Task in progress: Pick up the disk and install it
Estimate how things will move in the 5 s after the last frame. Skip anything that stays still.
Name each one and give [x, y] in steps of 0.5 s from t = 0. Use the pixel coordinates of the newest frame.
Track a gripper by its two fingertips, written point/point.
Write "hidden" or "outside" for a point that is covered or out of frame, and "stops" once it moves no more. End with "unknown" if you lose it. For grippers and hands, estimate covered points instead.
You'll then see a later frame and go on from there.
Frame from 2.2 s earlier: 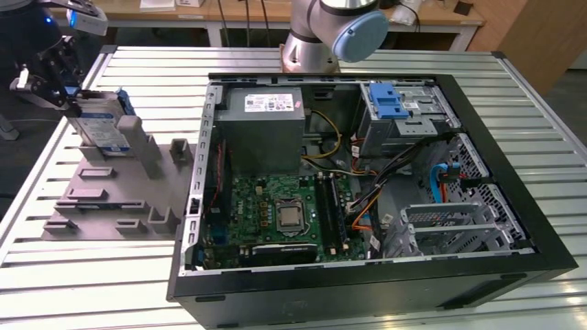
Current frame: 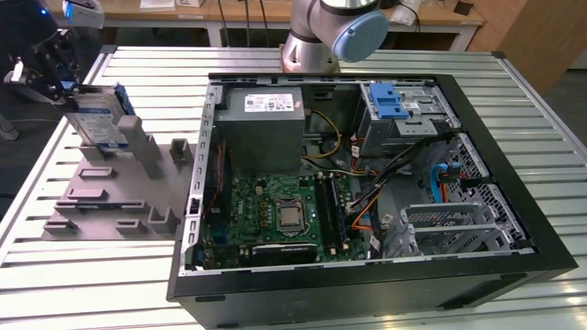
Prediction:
black robot gripper: [72, 109]/[80, 92] [70, 107]/[78, 89] [68, 105]/[76, 87] [67, 103]/[75, 84] [67, 102]/[75, 83] stops

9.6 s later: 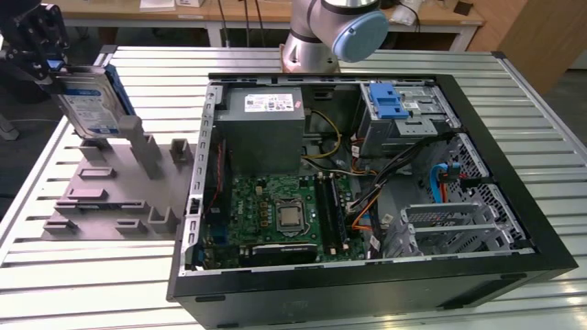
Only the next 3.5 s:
hard drive in blue caddy: [94, 102] [94, 101] [93, 99] [91, 96] [90, 93] [88, 90] stops
black robot gripper: [59, 92]/[67, 73] [58, 91]/[66, 72] [56, 89]/[65, 69] [54, 85]/[63, 66] [51, 82]/[61, 62] [49, 79]/[58, 58] stops

